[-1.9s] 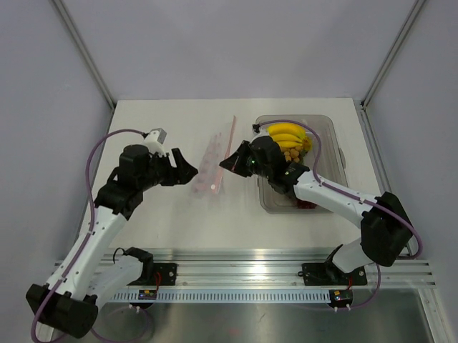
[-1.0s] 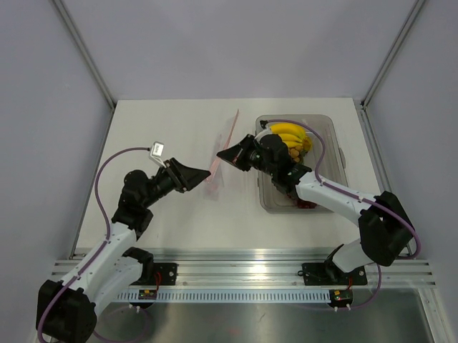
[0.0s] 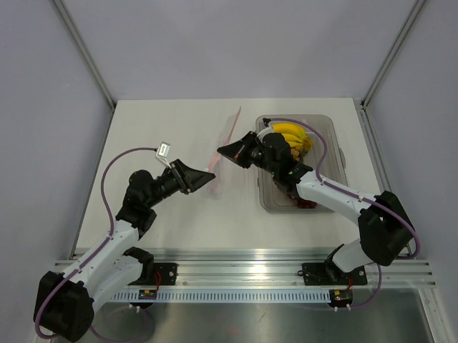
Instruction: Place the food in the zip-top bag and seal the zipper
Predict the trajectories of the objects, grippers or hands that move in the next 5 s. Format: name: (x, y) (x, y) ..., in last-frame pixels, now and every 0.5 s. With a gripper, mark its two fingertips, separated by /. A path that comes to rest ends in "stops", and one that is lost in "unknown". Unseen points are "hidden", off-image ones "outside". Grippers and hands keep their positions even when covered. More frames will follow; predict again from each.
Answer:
clear zip-top bag with pink dots: (222, 154) (214, 156) (209, 158) (215, 157) (222, 174) (225, 184) (225, 184) (225, 184) (225, 183) (223, 180) (218, 175)
robot's left gripper: (211, 175)/(214, 174) (210, 171)/(210, 171) (194, 160)/(194, 160) (196, 155)/(196, 155) (198, 164)/(198, 164) (199, 166)/(199, 166) (199, 167)/(199, 167) (199, 167)/(199, 167) (199, 168)/(199, 168) (195, 166)/(195, 166) (187, 149)/(187, 149)
robot's right gripper: (219, 150)/(219, 150) (217, 150)/(224, 156) (233, 153)/(248, 149) (230, 159)/(235, 147) (215, 159)/(217, 142) (208, 172)/(208, 156) (202, 174)/(202, 160) (198, 170)/(198, 161) (197, 165)/(197, 164) (213, 168)/(213, 168) (238, 178)/(238, 177)

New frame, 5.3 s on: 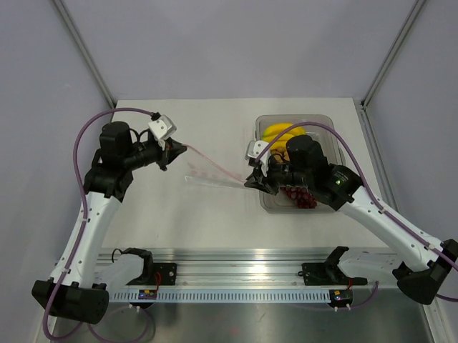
clear zip-top bag with pink dots: (214, 171) (213, 176) (214, 175) (219, 176) (219, 179) (218, 179) (218, 180) (218, 180) (217, 179) (215, 174) (215, 145)
robot's left gripper: (186, 147)/(186, 147) (184, 144)/(184, 144) (182, 142)/(182, 142) (186, 149)/(186, 149) (187, 151)/(187, 151) (187, 151)/(187, 151) (187, 151)/(187, 151) (187, 151)/(187, 151) (187, 151)/(187, 151) (181, 139)/(192, 154) (175, 114)/(187, 115)
robot's right gripper: (246, 182)/(246, 181) (253, 184)/(253, 183) (252, 193)/(258, 178) (229, 150)/(237, 139) (223, 151)/(231, 141) (225, 157)/(233, 146) (229, 156)/(237, 145) (229, 158)/(236, 147) (227, 162)/(234, 152) (227, 158)/(227, 158) (227, 134)/(227, 134)

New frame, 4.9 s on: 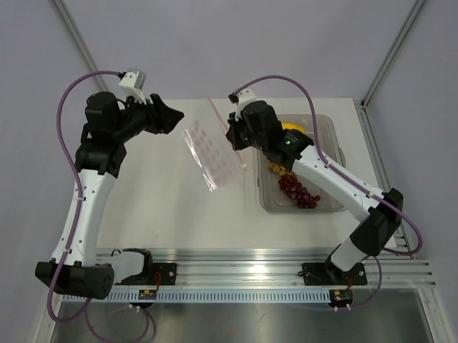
clear zip-top bag with pink dots: (215, 145) (220, 146) (222, 148) (221, 150) (219, 150) (220, 150) (220, 151) (220, 152) (219, 148) (215, 143) (205, 144)
robot's left gripper: (170, 110)/(184, 113) (206, 139)/(215, 134) (208, 134)/(217, 128) (211, 136)/(219, 132) (211, 136)/(219, 133) (207, 137)/(215, 134) (208, 136)/(216, 133) (210, 134)/(217, 131) (214, 136)/(219, 134) (204, 135)/(204, 135) (206, 140)/(206, 140)
robot's right gripper: (228, 136)/(228, 136) (223, 137)/(223, 137) (220, 139)/(220, 139) (218, 141)/(218, 141) (219, 142)/(219, 142) (220, 141)/(220, 141) (220, 141)/(220, 141) (219, 142)/(219, 142) (219, 142)/(219, 142) (233, 139)/(233, 139) (228, 137)/(228, 137)

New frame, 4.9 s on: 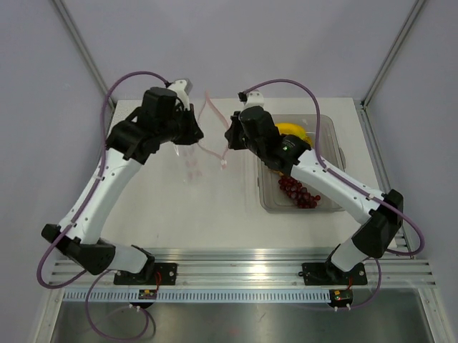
clear zip-top bag with pink dots: (203, 141) (222, 166) (202, 149) (204, 181) (207, 179) (205, 179) (209, 178) (211, 175) (205, 170) (202, 172) (198, 176)
robot's left gripper: (203, 135)/(203, 135) (221, 166)/(221, 166) (199, 115)/(199, 115) (207, 167)/(207, 167) (214, 166)/(214, 166) (218, 166)/(218, 166) (215, 169)/(224, 170) (221, 177)/(221, 177) (213, 164)/(213, 164) (211, 166)/(211, 166) (211, 173)/(211, 173)
robot's right gripper: (227, 134)/(227, 134) (246, 166)/(246, 166) (215, 140)/(215, 140) (235, 170)/(235, 170) (238, 169)/(238, 169) (235, 169)/(240, 170) (234, 168)/(234, 168) (232, 168)/(232, 168) (238, 166)/(238, 166) (236, 169)/(236, 169) (231, 173)/(233, 174)

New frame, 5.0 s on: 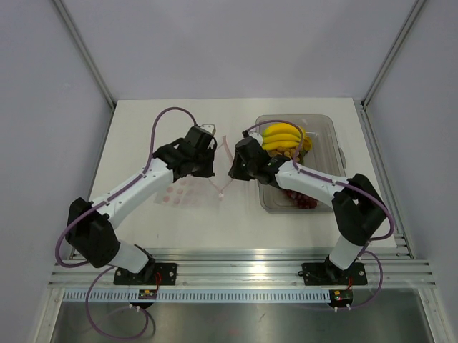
clear zip-top bag with pink dots: (198, 177) (198, 172) (198, 172) (197, 172) (197, 171) (198, 170) (198, 169) (198, 167) (208, 167) (212, 169) (215, 171)
yellow banana bunch: (286, 136) (286, 136) (286, 136) (286, 136) (286, 136) (286, 136) (286, 133) (297, 127) (290, 138) (277, 137) (265, 135)
robot's left gripper: (212, 172)/(212, 172) (215, 173)/(215, 173) (215, 173)/(215, 173) (215, 173)/(215, 173) (215, 172)/(215, 172) (216, 171)/(216, 171) (216, 170)/(216, 170) (217, 169)/(217, 169) (226, 171)/(226, 171) (232, 176)/(232, 176) (233, 181)/(233, 181)
robot's right gripper: (230, 173)/(234, 174) (228, 166)/(238, 168) (247, 155)/(261, 158) (301, 151)/(315, 161) (301, 144)/(318, 150) (297, 142)/(312, 144) (304, 140)/(310, 141) (317, 137)/(324, 138) (309, 148)/(317, 148) (303, 142)/(311, 139) (287, 144)/(294, 138)

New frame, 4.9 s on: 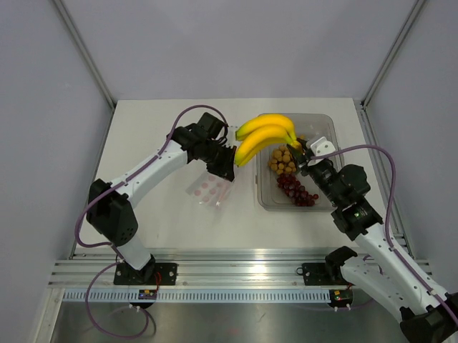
clear zip-top bag with pink dots: (215, 171) (218, 172) (222, 172) (225, 173) (224, 176) (222, 182) (221, 182) (224, 177) (227, 174) (228, 174) (233, 174)
yellow banana bunch: (266, 136) (261, 137) (258, 138) (256, 142) (255, 153) (251, 155) (252, 152) (252, 155) (254, 154) (254, 155) (258, 154)
robot's left gripper: (234, 180)/(234, 180) (232, 179)/(232, 179) (233, 172)/(233, 172) (230, 169)/(230, 169) (230, 167)/(230, 167) (230, 164)/(230, 164) (232, 168)/(232, 168) (234, 164)/(234, 164) (238, 161)/(238, 161) stops
robot's right gripper: (288, 144)/(296, 139) (281, 145)/(288, 140) (279, 151)/(285, 147) (277, 155)/(284, 150) (281, 160)/(286, 155) (273, 163)/(276, 158) (276, 158)/(282, 153) (275, 167)/(281, 163) (279, 162)/(286, 159) (276, 169)/(282, 165) (281, 167)/(286, 163)

